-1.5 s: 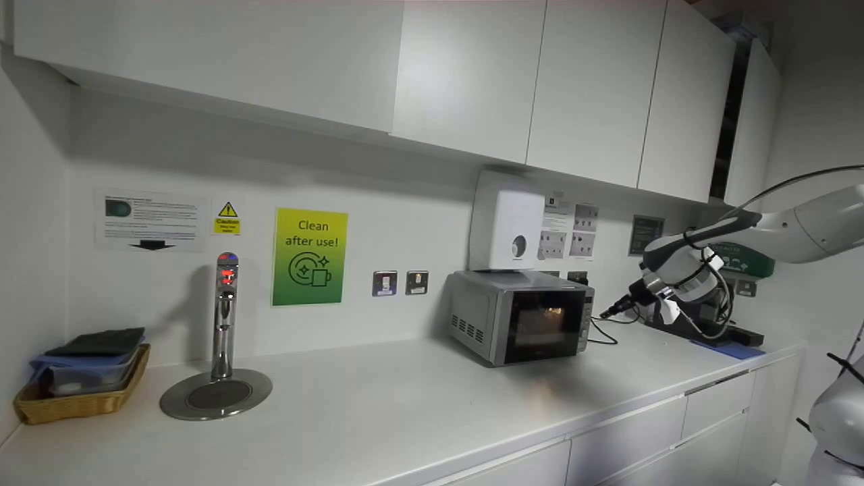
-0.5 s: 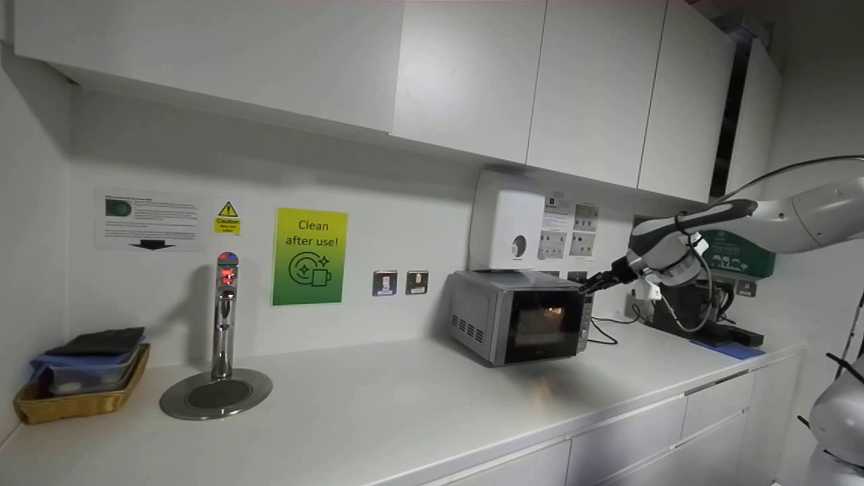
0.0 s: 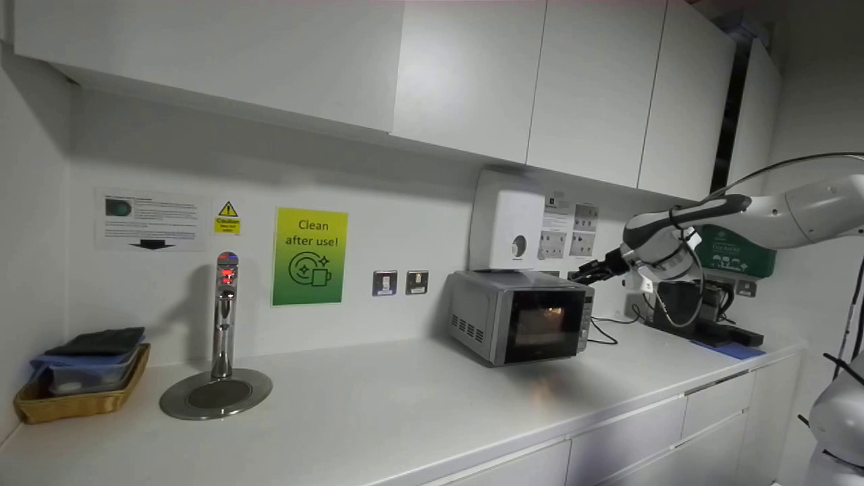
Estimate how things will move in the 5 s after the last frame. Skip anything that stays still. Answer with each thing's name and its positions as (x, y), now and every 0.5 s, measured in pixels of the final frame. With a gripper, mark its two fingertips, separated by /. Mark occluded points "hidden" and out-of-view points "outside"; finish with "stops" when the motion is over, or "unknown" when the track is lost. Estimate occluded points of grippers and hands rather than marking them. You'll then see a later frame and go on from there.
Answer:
gripper: (586, 282)/(572, 279) (579, 278)/(564, 274) (571, 276)/(556, 273) (568, 278)/(553, 276) (568, 281)/(553, 280) (569, 284)/(554, 284) (570, 284)/(555, 285) (572, 286)/(556, 287) (576, 287)/(560, 288) (583, 288)/(568, 290) (590, 295)/(576, 299)

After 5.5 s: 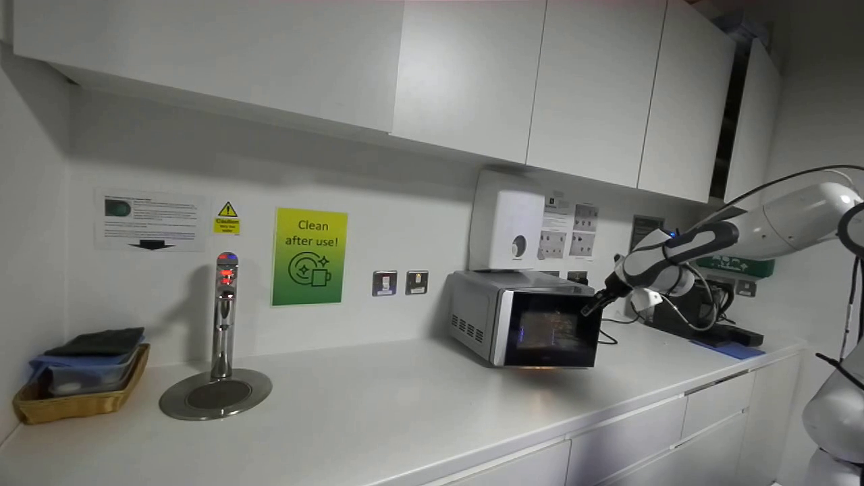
black microwave door: (552, 329) (553, 331) (556, 332) (557, 333) (559, 335) (560, 338) (562, 339) (562, 341) (563, 343) stops
gripper: (597, 308)/(584, 313) (601, 310)/(588, 316) (605, 313)/(593, 319) (609, 318)/(600, 325) (612, 324)/(604, 332) (615, 332)/(609, 342) (617, 333)/(613, 344) (618, 335)/(616, 346) (620, 338)/(621, 349) (628, 349)/(637, 358) (640, 357)/(654, 364)

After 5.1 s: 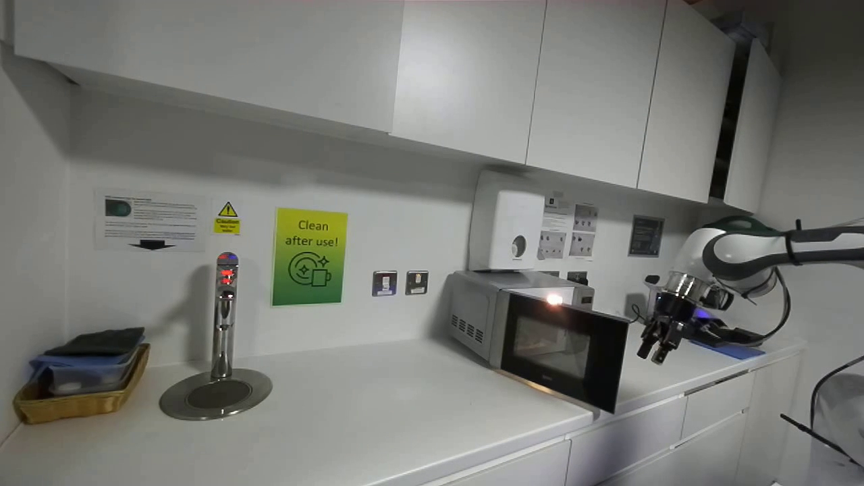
gripper: (640, 357)/(654, 363) (639, 349)/(652, 355) (633, 325)/(639, 329) (633, 324)/(641, 328) (627, 327)/(640, 332) (622, 326)/(638, 332) (617, 328)/(635, 335) (609, 334)/(629, 342) (601, 342)/(621, 349) (597, 348)/(618, 356) (597, 351)/(620, 359)

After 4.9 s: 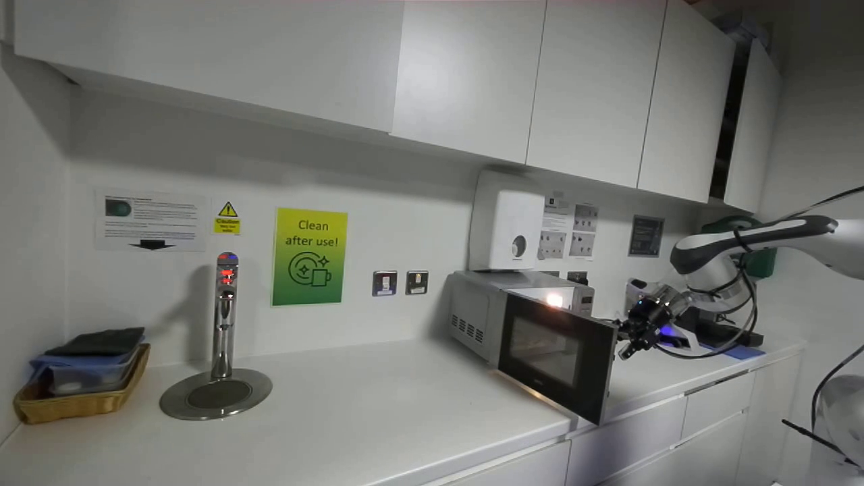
gripper: (597, 351)/(620, 358) (595, 352)/(619, 360) (596, 350)/(618, 358) (595, 340)/(613, 349) (602, 332)/(617, 344) (611, 314)/(621, 327) (626, 303)/(634, 315) (637, 295)/(644, 307) (642, 290)/(646, 302) (643, 296)/(639, 304) (643, 295)/(635, 300)

